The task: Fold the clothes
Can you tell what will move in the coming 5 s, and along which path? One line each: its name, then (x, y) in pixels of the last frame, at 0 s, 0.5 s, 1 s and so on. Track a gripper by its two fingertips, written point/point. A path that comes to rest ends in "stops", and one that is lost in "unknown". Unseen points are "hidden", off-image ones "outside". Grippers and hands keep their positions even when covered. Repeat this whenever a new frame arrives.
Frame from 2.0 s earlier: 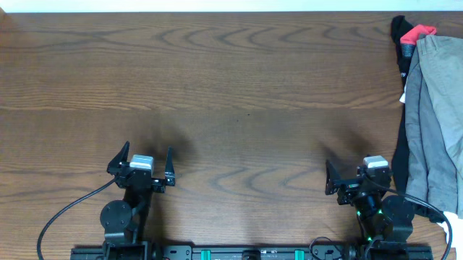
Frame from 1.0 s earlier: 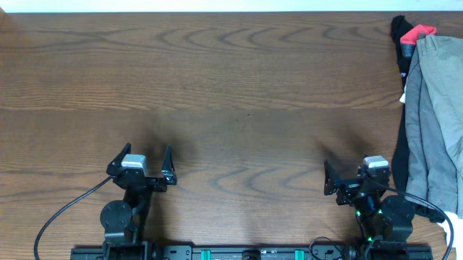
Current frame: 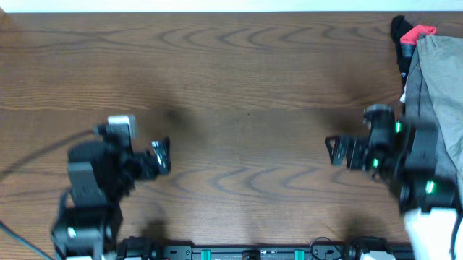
khaki green shorts: (449, 97) (449, 97) (449, 97) (449, 97) (449, 97) (449, 96) (444, 86) (439, 77) (392, 76) (295, 91) (259, 114)
robot's left gripper: (129, 136)/(168, 135) (129, 109)/(168, 106) (139, 122)/(175, 116) (142, 123)/(177, 116) (143, 123)/(177, 116) (143, 122)/(176, 115) (142, 123)/(177, 116) (143, 123)/(177, 116) (104, 99)/(148, 93) (80, 113)/(129, 104) (110, 111)/(151, 103)
robot's right gripper: (327, 136)/(362, 137) (342, 87)/(378, 95) (414, 36)/(443, 51) (425, 36)/(440, 49) (430, 47)/(430, 47) (439, 18)/outside (429, 54)/(430, 54) (450, 25)/(450, 25) (359, 12)/(359, 12) (213, 73)/(223, 68) (266, 60)/(293, 55)

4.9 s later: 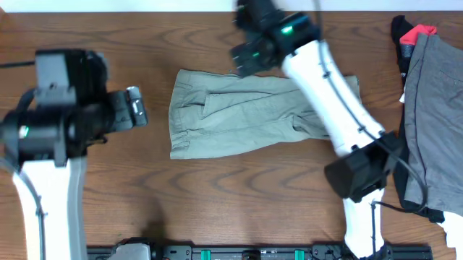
khaki green shorts: (259, 114) (259, 114) (259, 114) (259, 114) (259, 114) (259, 114) (259, 112) (270, 101) (278, 93) (278, 93) (281, 91)
robot's left gripper: (101, 112)/(144, 103) (154, 100)/(182, 96) (170, 111)/(194, 109) (167, 116)/(193, 113) (160, 120)/(186, 118) (148, 115)/(176, 112) (147, 117)/(176, 115) (148, 114)/(176, 112) (149, 112)/(173, 110) (110, 89)/(144, 83) (93, 92)/(134, 85)
robot's right gripper: (247, 64)/(274, 56) (297, 60)/(323, 61) (311, 75)/(340, 78) (334, 104)/(355, 110) (339, 114)/(359, 120) (354, 117)/(372, 126) (344, 115)/(344, 115) (354, 37)/(354, 38) (308, 86)/(316, 91) (212, 144)/(234, 129) (219, 149)/(227, 144)

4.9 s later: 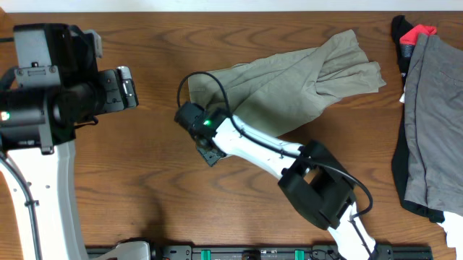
khaki green shorts: (278, 93) (294, 80) (301, 79) (293, 72) (274, 72) (252, 83) (230, 93) (205, 99) (178, 102) (159, 98) (150, 105)
robot's left gripper: (94, 91)/(134, 84) (93, 92)/(133, 85) (95, 88)/(136, 81) (134, 98)/(166, 91) (164, 78)/(194, 77) (188, 80)/(190, 80) (150, 49)/(151, 49) (144, 40)/(145, 40) (134, 26)/(135, 26) (115, 9)/(116, 9) (97, 2)/(98, 3)
robot's right gripper: (213, 154)/(229, 142) (245, 138)/(245, 138) (280, 73)/(280, 73) (277, 47)/(277, 47) (274, 25)/(274, 25) (281, 24)/(281, 24) (300, 66)/(300, 66) (289, 111)/(294, 104) (245, 147)/(258, 125) (243, 111)/(266, 95) (236, 78)/(259, 66)

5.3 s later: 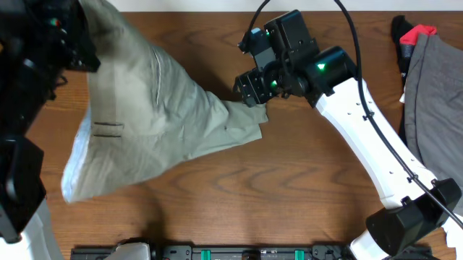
khaki green shorts: (145, 112) (136, 91) (98, 83) (83, 81) (109, 77) (128, 73) (120, 73) (135, 74) (135, 76) (120, 79) (117, 83)
robot's right gripper: (236, 91)/(259, 78) (233, 103)/(254, 89) (190, 132)/(206, 108) (139, 186)/(151, 153) (128, 161)/(147, 134) (131, 175)/(152, 145) (133, 184)/(151, 149) (146, 184)/(163, 150) (150, 154)/(173, 127) (147, 155)/(170, 129) (148, 165)/(169, 135)

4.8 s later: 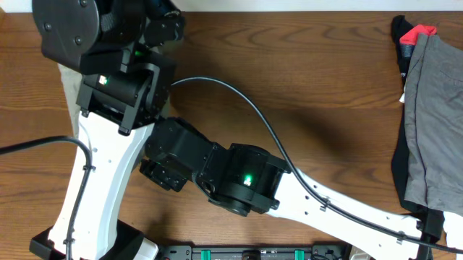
khaki green shorts: (117, 81) (116, 85) (111, 84) (119, 87) (121, 80) (135, 81) (210, 73) (293, 67) (277, 109) (253, 111) (246, 100)
robot's left gripper: outside outside outside outside outside outside outside outside outside (83, 1)/(86, 1) outside
robot's right gripper: (147, 161)/(168, 133) (142, 173)/(161, 141) (127, 182)/(144, 147) (129, 173)/(155, 139) (153, 149)/(165, 139) (217, 99)/(217, 99) (371, 24)/(371, 24) (441, 33)/(441, 33) (432, 76)/(432, 76) (386, 83)/(386, 83) (365, 62)/(365, 62)

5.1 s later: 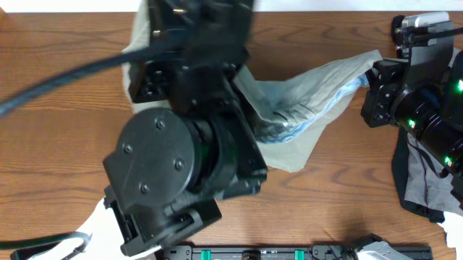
khaki green shorts: (250, 97) (279, 110) (302, 133) (287, 150) (280, 133) (318, 155) (378, 165) (317, 94) (335, 67) (333, 79) (324, 91)
robot's left gripper: outside (269, 5)/(271, 7) (224, 56)/(227, 58) (147, 101)/(152, 102) (142, 55)/(146, 56) (87, 91)/(91, 92) (154, 83)/(167, 87) (184, 86)/(205, 96) (243, 93)/(258, 107) (229, 91)/(247, 107) (232, 87)/(250, 102)
robot's right gripper: (365, 64)/(365, 64) (364, 67)/(364, 67) (381, 80)/(381, 80) (418, 114)/(418, 114) (368, 52)/(368, 52) (414, 101)/(414, 101) (406, 76)/(406, 76) outside outside outside outside

